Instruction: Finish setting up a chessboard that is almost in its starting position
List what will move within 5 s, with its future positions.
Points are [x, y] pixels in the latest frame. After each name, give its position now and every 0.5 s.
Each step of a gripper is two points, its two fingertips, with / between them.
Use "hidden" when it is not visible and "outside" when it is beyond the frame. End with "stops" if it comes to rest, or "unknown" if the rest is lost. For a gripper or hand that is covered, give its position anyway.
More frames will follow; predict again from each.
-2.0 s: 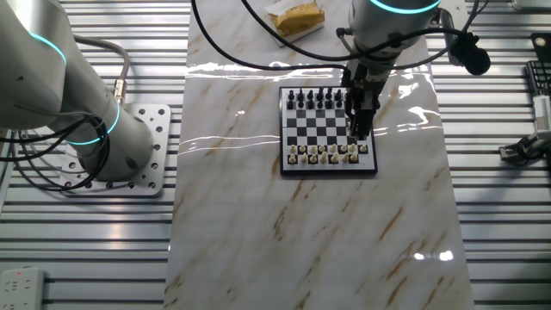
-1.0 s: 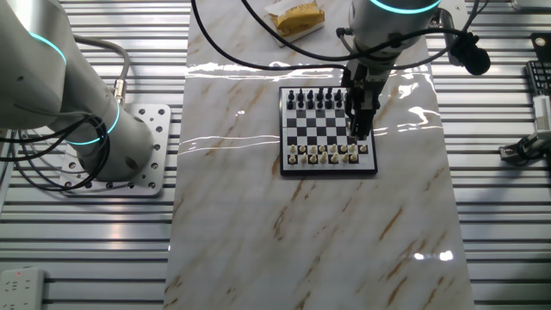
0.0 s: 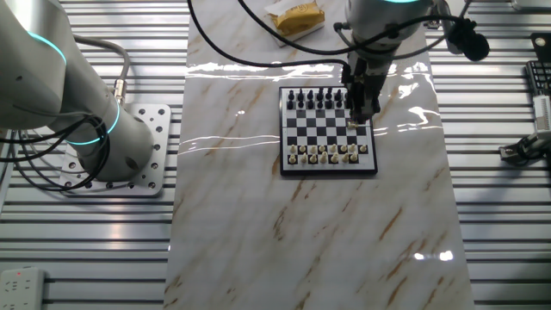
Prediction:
gripper: [353, 103]/[355, 121] [356, 110]/[356, 113] [357, 111]/[357, 111] [357, 111]/[357, 111] [356, 111]/[356, 111] [374, 95]/[374, 95] [377, 94]/[377, 94] [364, 112]/[364, 112] [364, 118]/[364, 118] [362, 121]/[362, 121] [364, 124]/[364, 124]

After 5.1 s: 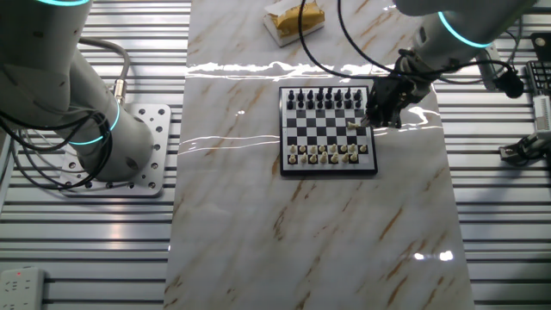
gripper: [365, 124]/[365, 124] [365, 124]/[365, 124] [362, 123]/[362, 123] [358, 123]/[358, 123] stops

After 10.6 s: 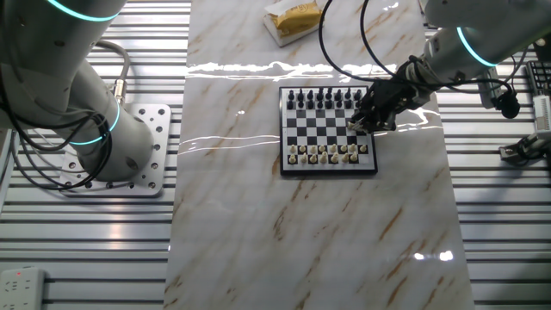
white chess rook: [352, 126] [352, 126] [352, 126] [352, 126] [352, 126] [353, 124] [354, 123] [362, 124] [371, 128] [375, 130] [378, 135]
gripper: [356, 121]/[356, 128] [356, 121]/[356, 128] [356, 121]/[356, 128] [356, 121]/[356, 128] [356, 123]/[356, 126] [356, 123]/[356, 126] [359, 121]/[359, 124] [364, 122]/[364, 124] [375, 125]/[376, 128] [381, 127]/[382, 130] [383, 133]/[384, 136]

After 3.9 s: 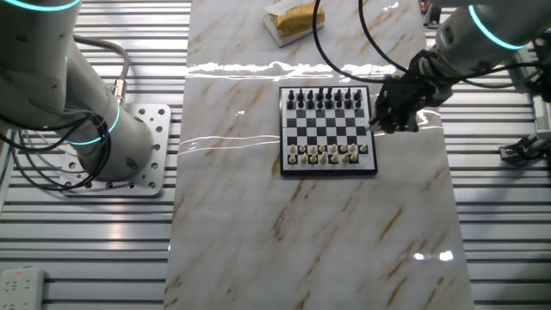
white chess rook: [370, 127] [374, 130] [378, 133] [380, 140] [383, 143] [384, 145] hidden hidden hidden hidden hidden
gripper: [373, 125]/[373, 128] [381, 126]/[382, 129] [383, 132]/[384, 135] [384, 137]/[385, 139] [386, 137]/[388, 140] [387, 139]/[389, 141] [387, 143]/[388, 145] [381, 145]/[383, 148] [379, 143]/[381, 146] stops

